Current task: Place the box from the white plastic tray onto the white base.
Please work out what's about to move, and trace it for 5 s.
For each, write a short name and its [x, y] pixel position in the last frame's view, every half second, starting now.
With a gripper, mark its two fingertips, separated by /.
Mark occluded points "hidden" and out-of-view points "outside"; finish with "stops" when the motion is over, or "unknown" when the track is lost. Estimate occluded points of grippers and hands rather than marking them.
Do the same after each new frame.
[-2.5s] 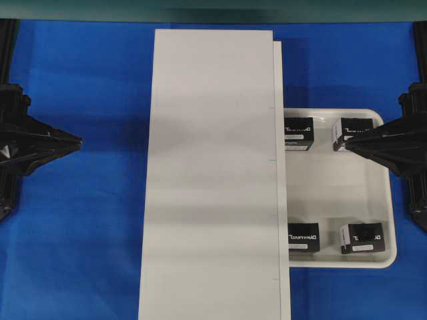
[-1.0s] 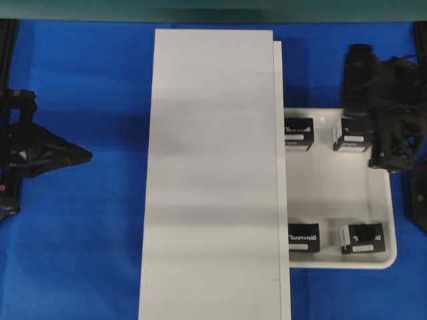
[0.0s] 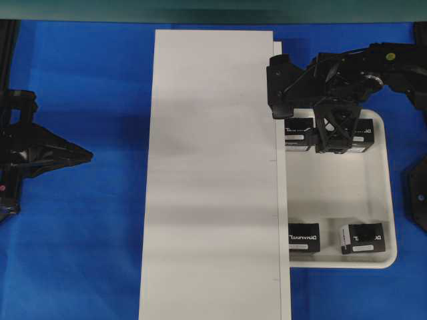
black box with white labels: [297, 134] [297, 134] [297, 134] [297, 134] [306, 137] [320, 134] [321, 104] [298, 75] [285, 79] [273, 83] [263, 86]
robot's right gripper: [308, 146]/[304, 102] [300, 147]/[297, 106] [299, 153]/[296, 113] [298, 156]/[296, 117] [298, 157]/[297, 133] [323, 152]/[323, 127] [324, 120]/[325, 93] [300, 91]/[300, 63] [277, 70]/[277, 42] [267, 88]/[267, 62] [262, 104]/[261, 79]

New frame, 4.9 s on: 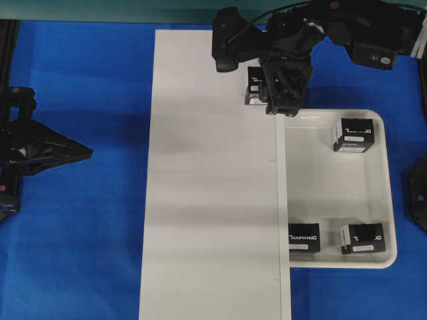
robot's left gripper: [87, 157]/[87, 157] [87, 157]/[87, 157] [87, 157]/[87, 157] [87, 157]/[87, 157] [87, 157]/[87, 157] [87, 157]/[87, 157] [82, 156]/[82, 156] [80, 158]/[80, 158] [82, 164]/[82, 164] [82, 165]/[82, 165] [81, 161]/[81, 161]
robot's right gripper: [263, 102]/[262, 77] [260, 105]/[259, 80] [260, 106]/[259, 81] [257, 114]/[256, 72] [255, 113]/[255, 70] [260, 88]/[266, 38] [284, 86]/[295, 33] [333, 106]/[345, 50] [366, 140]/[371, 81] [369, 151]/[371, 92] [374, 153]/[375, 94]

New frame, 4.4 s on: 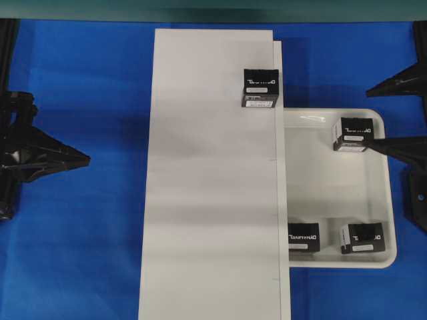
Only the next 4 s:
robot's left gripper: [83, 165]/[83, 165] [81, 163]/[81, 163] [78, 159]/[78, 159] [77, 158]/[77, 158] [76, 157]/[76, 157] [76, 159]/[76, 159] [75, 163]/[75, 163] [64, 159]/[64, 159] [62, 158]/[62, 158]
robot's right gripper: [367, 149]/[370, 90] [373, 153]/[375, 95] [376, 156]/[377, 97] [383, 157]/[384, 98] [394, 161]/[394, 102] [396, 165]/[396, 107] stops

